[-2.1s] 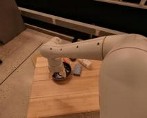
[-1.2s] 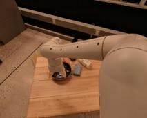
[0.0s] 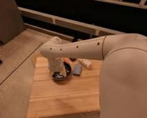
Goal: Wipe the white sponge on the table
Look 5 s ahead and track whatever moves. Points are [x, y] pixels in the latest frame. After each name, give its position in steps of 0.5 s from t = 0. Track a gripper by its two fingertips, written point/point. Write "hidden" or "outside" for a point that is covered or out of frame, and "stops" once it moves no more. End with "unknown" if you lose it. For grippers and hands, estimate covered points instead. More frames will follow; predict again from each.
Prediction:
robot's right gripper: [52, 78]/[66, 76] [59, 66]/[73, 62] [72, 57]/[85, 54] [82, 56]/[95, 57] [81, 58]/[93, 59] [78, 60]/[89, 61] [79, 61]/[90, 61] [76, 66]/[87, 64] [75, 68]/[86, 67] [74, 72]/[85, 70] [75, 71]/[86, 69]

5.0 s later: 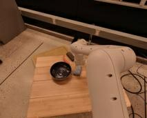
blue-gray sponge: [78, 70] [78, 70] [78, 70] [78, 70] [79, 70] [77, 70] [74, 70] [78, 74] hidden hidden [73, 69]
robot's right gripper: [75, 71]/[86, 69] [76, 69]/[86, 68] [74, 70]/[85, 69] [75, 70]/[84, 71] [79, 70]/[81, 71] [79, 69]/[80, 69] [75, 70]/[76, 70] [79, 75]/[80, 75] [84, 72]/[85, 72] [79, 67]/[80, 67] [73, 68]/[74, 68]

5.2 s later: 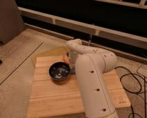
blue-gray sponge: [73, 69] hidden hidden hidden [71, 70] [75, 72] hidden hidden hidden hidden [72, 70]
black bowl: [59, 71] [59, 72] [59, 72] [59, 72] [58, 72] [57, 72] [57, 72] [57, 72] [57, 72] [56, 73] [55, 73]
robot's right gripper: [72, 69]/[73, 69] [76, 72]/[76, 72] [81, 71]/[82, 71] [77, 66]/[78, 66] [72, 67]/[73, 67] [74, 72]/[75, 72] [81, 74]/[81, 74] [81, 70]/[82, 70] [75, 65]/[76, 65] [68, 65]/[69, 65] [73, 70]/[74, 70]

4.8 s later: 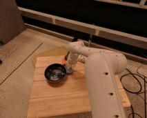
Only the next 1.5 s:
blue-gray sponge: [69, 69] [74, 70] stops
robot's right gripper: [70, 69]/[71, 69] [75, 69]/[77, 69] [70, 68]/[80, 68] [69, 68]/[81, 68]

